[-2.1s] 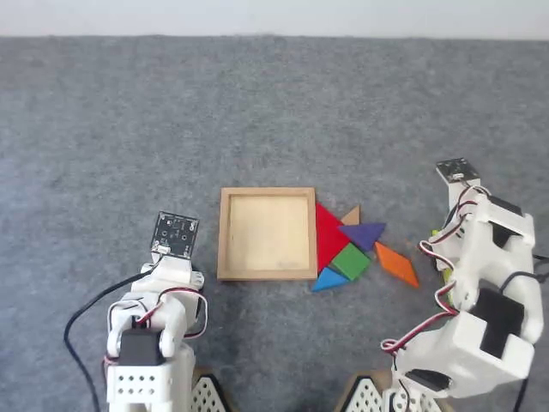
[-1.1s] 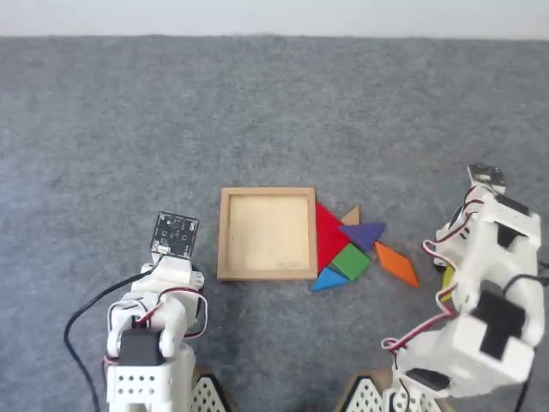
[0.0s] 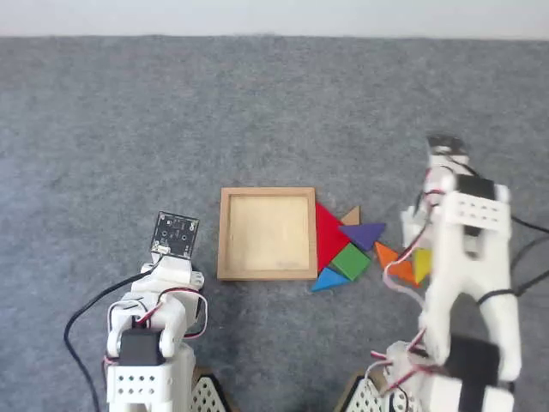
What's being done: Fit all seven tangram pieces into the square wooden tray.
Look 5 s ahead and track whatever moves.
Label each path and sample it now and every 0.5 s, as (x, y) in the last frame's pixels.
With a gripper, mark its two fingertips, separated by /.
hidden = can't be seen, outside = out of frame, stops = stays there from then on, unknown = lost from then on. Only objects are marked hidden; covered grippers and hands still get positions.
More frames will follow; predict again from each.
yellow large triangle: (430, 251) (349, 237) (281, 227) (266, 231) (254, 233) (252, 231) (251, 233) (251, 233) (251, 233) (238, 228) (237, 229)
right gripper: (415, 245)/(452, 250) (333, 237)/(370, 234) (265, 231)/(301, 221) (250, 234)/(287, 225) (238, 236)/(276, 227) (253, 224)/(293, 216) (316, 194)/(354, 189) (303, 243)/(325, 231) (277, 250)/(292, 240) (259, 245)/(271, 237) (256, 251)/(269, 242)

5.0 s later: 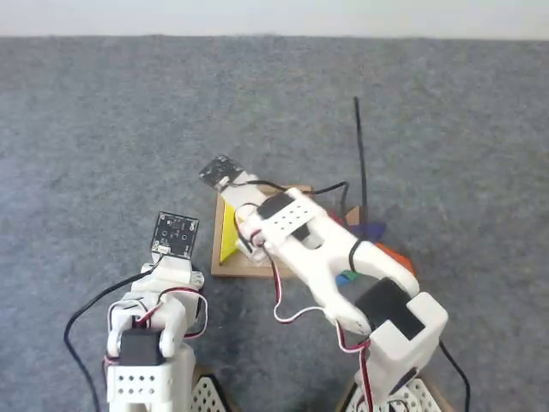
red large triangle: (329, 237) (329, 237) (329, 236) (330, 234) (332, 230) (332, 230) (332, 230) (332, 230) (333, 228) (335, 224) (342, 216)
purple medium triangle: (364, 233) hidden hidden hidden hidden hidden hidden (396, 217) (397, 218) (397, 218) hidden
right gripper: (256, 251)/(269, 242) (296, 254)/(309, 246) (336, 256)/(350, 249) (356, 249)/(373, 245) (362, 236)/(384, 234) (325, 229)/(367, 227) (319, 229)/(365, 227) (315, 230)/(367, 227) (316, 231)/(366, 224) (319, 231)/(364, 216) (325, 224)/(363, 208)

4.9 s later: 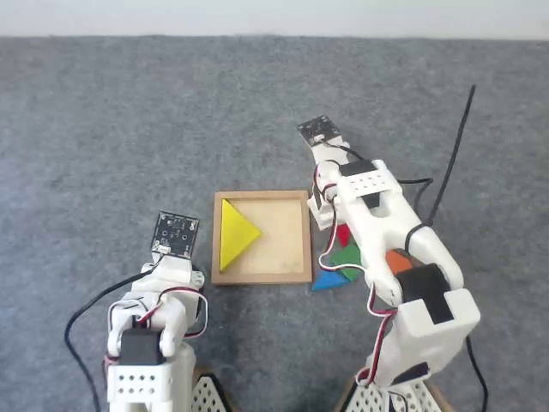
red large triangle: (342, 215) (339, 218) (337, 221) (334, 224) (335, 228) (337, 232) (339, 234) stops
right gripper: (326, 223)/(364, 208) (323, 226)/(361, 210) (320, 229)/(357, 212) (317, 232)/(354, 214) (318, 234)/(357, 218) (319, 237)/(360, 223) (320, 237)/(364, 226) (325, 233)/(371, 229) (325, 237)/(371, 230) stops

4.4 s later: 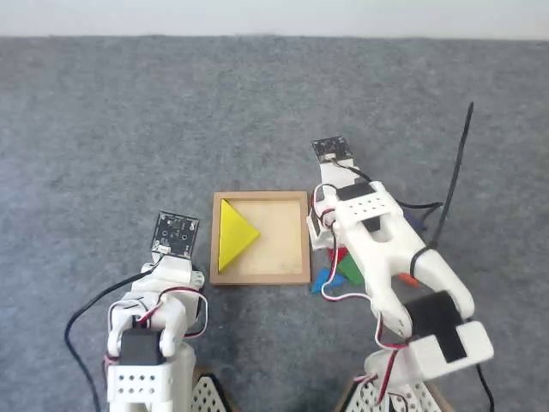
red large triangle: (341, 233) (341, 233) (341, 233) (341, 232) (341, 230) (340, 224) (338, 223) (334, 224) (333, 227) (345, 234) (348, 235)
right gripper: (323, 243)/(369, 233) (324, 241)/(367, 230) (324, 240)/(365, 227) (324, 238)/(364, 224) (325, 237)/(362, 224) (323, 236)/(359, 221) (323, 234)/(356, 215) (319, 236)/(352, 216) (317, 236)/(353, 217) (331, 235)/(370, 221) (337, 243)/(379, 232)

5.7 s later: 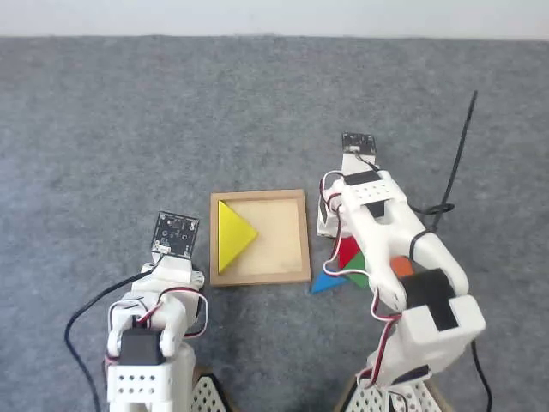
red large triangle: (350, 233) (352, 231) (348, 230) (344, 231) (343, 233) (343, 233) (341, 235) (339, 238) (341, 240) (344, 242) (345, 242)
right gripper: (327, 232)/(374, 233) (330, 230)/(373, 230) (329, 234)/(368, 224) (325, 238)/(364, 226) (325, 239)/(363, 227) (326, 241)/(361, 224) (325, 242)/(360, 224) (322, 244)/(358, 225) (322, 239)/(361, 224) (323, 241)/(365, 230) (323, 248)/(366, 237)

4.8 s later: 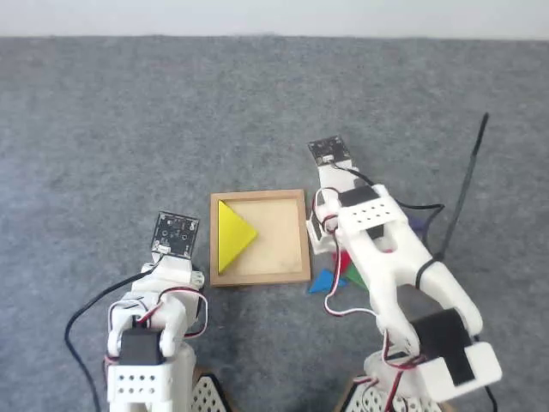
red large triangle: (345, 242) (345, 242) (344, 239) (341, 235) (339, 231) (337, 230) (335, 232) (335, 231) (335, 231) (331, 230) (330, 228)
right gripper: (323, 248)/(366, 237) (323, 249)/(365, 236) (323, 245)/(364, 233) (323, 243)/(361, 228) (323, 241)/(358, 223) (322, 240)/(357, 221) (319, 242)/(355, 222) (317, 249)/(357, 229) (317, 248)/(356, 226) (317, 246)/(354, 222) (318, 247)/(356, 227)

